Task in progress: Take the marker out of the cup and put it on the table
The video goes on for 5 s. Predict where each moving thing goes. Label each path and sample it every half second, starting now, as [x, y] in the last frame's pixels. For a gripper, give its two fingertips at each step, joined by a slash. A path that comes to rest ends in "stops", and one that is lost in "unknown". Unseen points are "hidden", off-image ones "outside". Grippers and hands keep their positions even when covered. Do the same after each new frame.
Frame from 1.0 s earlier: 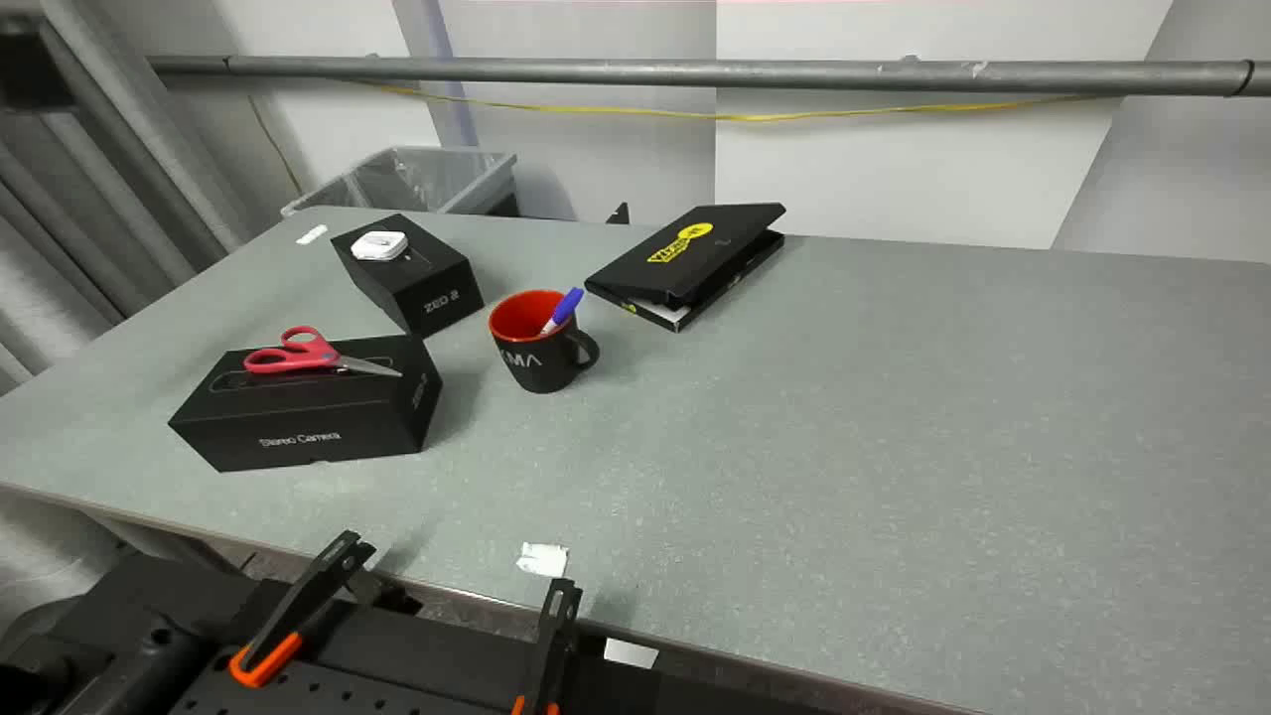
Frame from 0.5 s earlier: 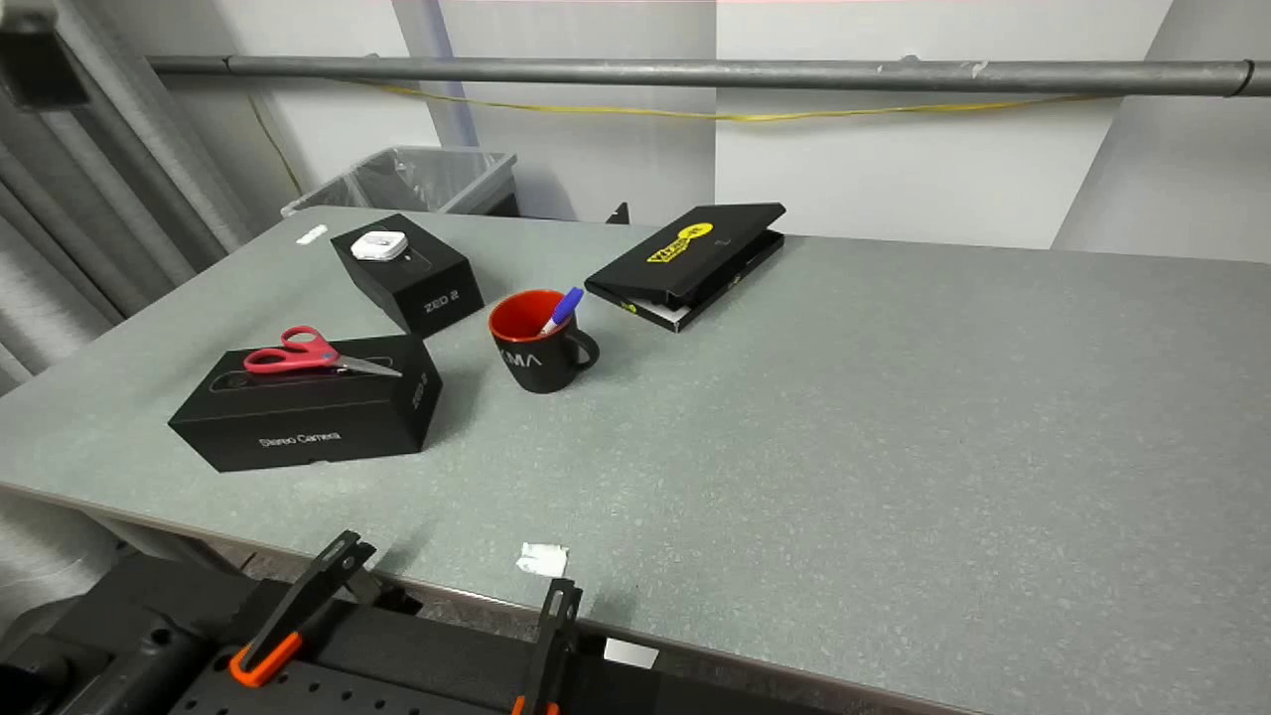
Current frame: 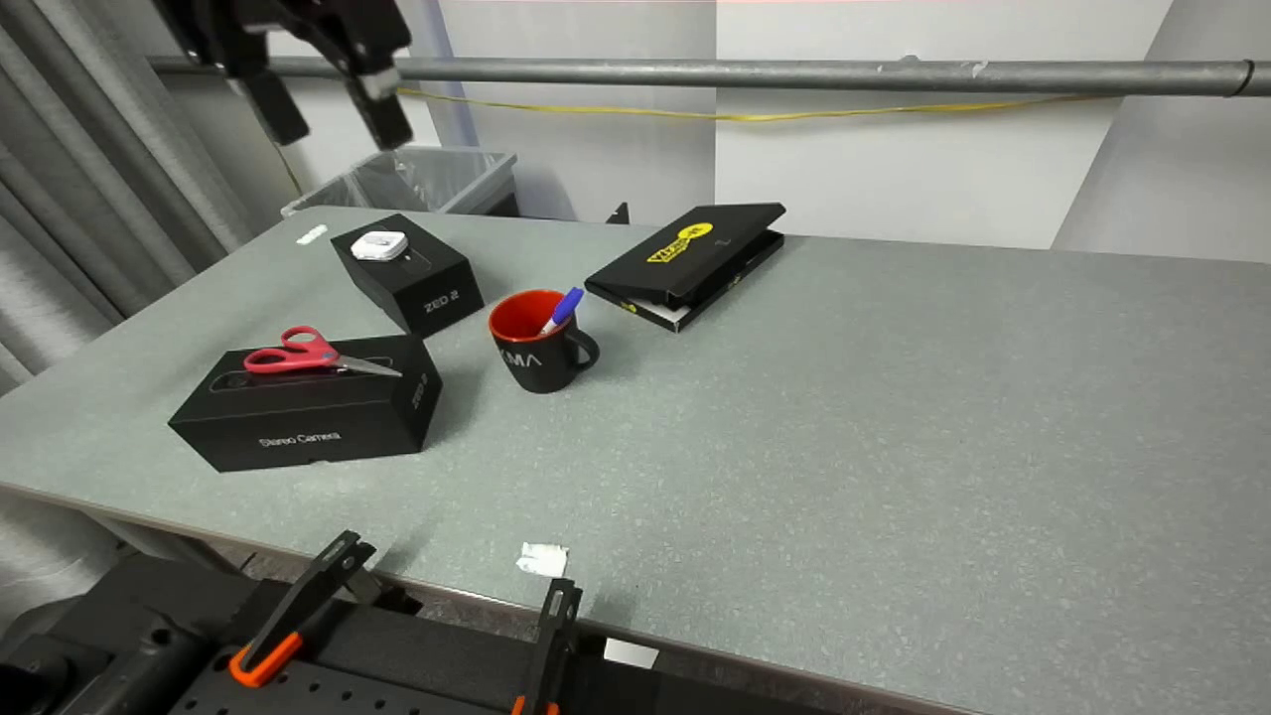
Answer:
gray marker with blue cap: [548, 328] [548, 328] [548, 328] [548, 328] [548, 328] [548, 328] [548, 328] [546, 329] [551, 315] [602, 218] [658, 297]
black two-finger gripper: [292, 139]/[395, 145] [350, 157]/[445, 169] [416, 184]/[497, 203] [495, 227]/[559, 250] [539, 257]/[592, 284] [551, 277]/[598, 306] [560, 288]/[600, 316] [568, 296]/[590, 315] [578, 266]/[590, 280] [639, 164]/[653, 177] [701, 246]/[713, 260]

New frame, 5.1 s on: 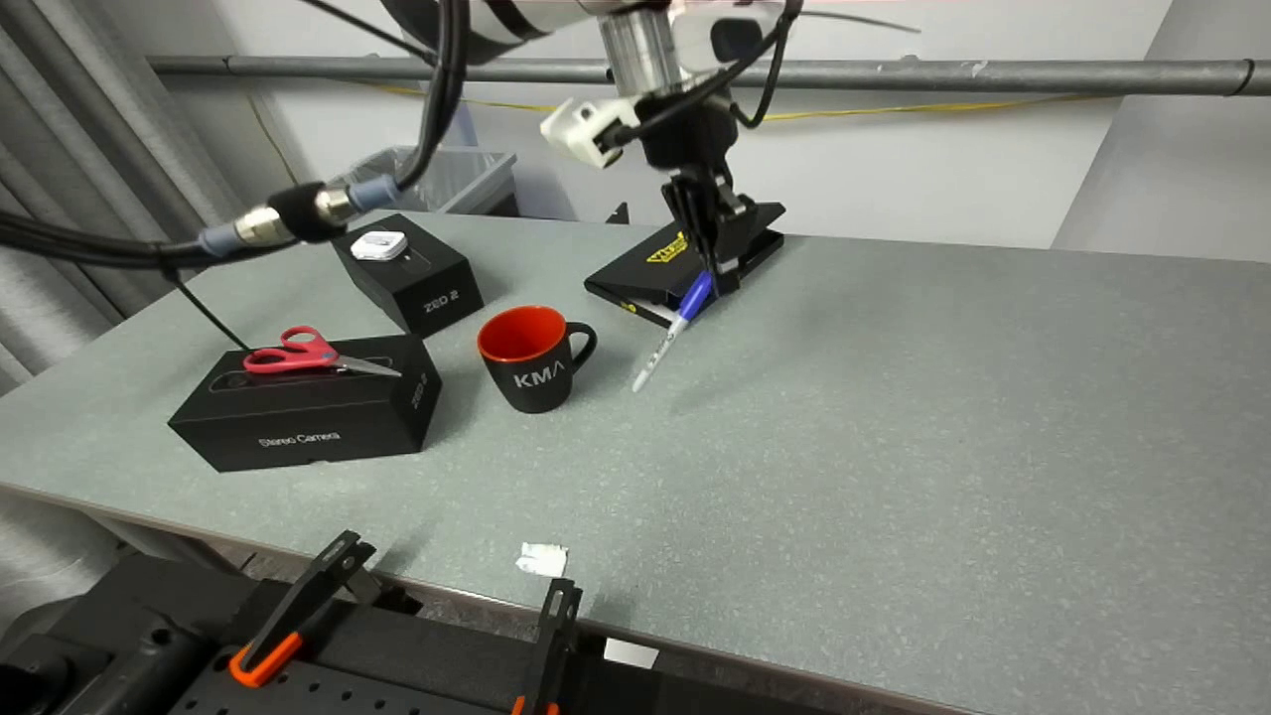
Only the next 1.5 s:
gray marker with blue cap: [673, 330] [690, 371] [701, 391] [701, 391]
black two-finger gripper: [717, 280]/[729, 294] [724, 312]/[740, 326] [724, 295]/[754, 313] [723, 270]/[759, 296]

